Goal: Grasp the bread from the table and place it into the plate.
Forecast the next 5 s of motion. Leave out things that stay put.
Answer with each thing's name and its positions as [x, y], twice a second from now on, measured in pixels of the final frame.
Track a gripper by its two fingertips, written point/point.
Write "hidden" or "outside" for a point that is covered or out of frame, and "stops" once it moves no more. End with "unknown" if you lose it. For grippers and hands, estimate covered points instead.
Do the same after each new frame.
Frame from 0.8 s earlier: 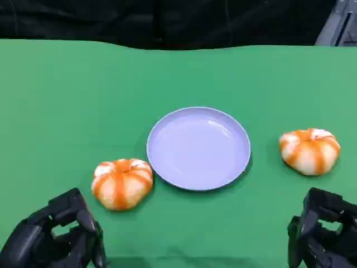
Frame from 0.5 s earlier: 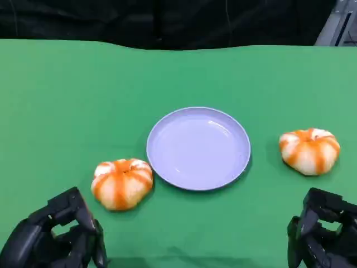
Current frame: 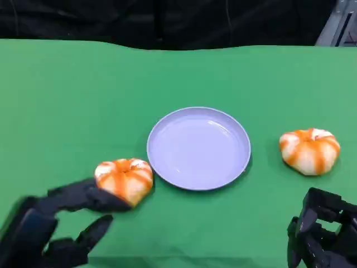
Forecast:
orange-striped round bread: [122, 184] [122, 184] [122, 184] [122, 184] [122, 184] [123, 184] [122, 183] [123, 163] [129, 143] [172, 132] [191, 143]
left gripper: [111, 217]/[131, 208] [125, 220]/[144, 170] [130, 223]/[144, 161] [125, 217]/[133, 161] [125, 212]/[131, 160] [128, 216]/[138, 165] [126, 209]/[137, 165] [129, 186]/[134, 149] [137, 165]/[137, 132] [175, 158]/[181, 123] [191, 164]/[201, 131]
right gripper: [293, 265]/[298, 236] [292, 265]/[298, 236] [292, 265]/[297, 236] [292, 266]/[298, 236] [293, 266]/[298, 238] [292, 266]/[298, 238] [293, 266]/[298, 238] [293, 266]/[300, 238] [294, 266]/[301, 238] [292, 267]/[298, 243] [290, 267]/[296, 245]

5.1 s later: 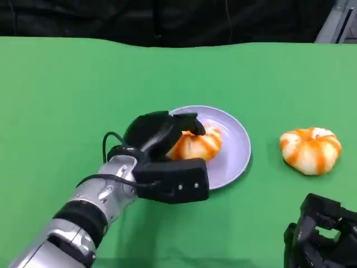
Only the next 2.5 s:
orange-striped round bread: [194, 146] [197, 159] [194, 159] [194, 159] [196, 159] [197, 159]
left gripper: [193, 166]/[204, 133] [190, 179]/[201, 118] [190, 164]/[197, 117] [165, 188]/[164, 153] [124, 238]/[111, 215] [99, 267]/[80, 252]
right gripper: [289, 267]/[296, 245] [288, 267]/[294, 245] [283, 267]/[290, 245] [287, 265]/[294, 240] [297, 261]/[303, 233] [303, 259]/[308, 228]

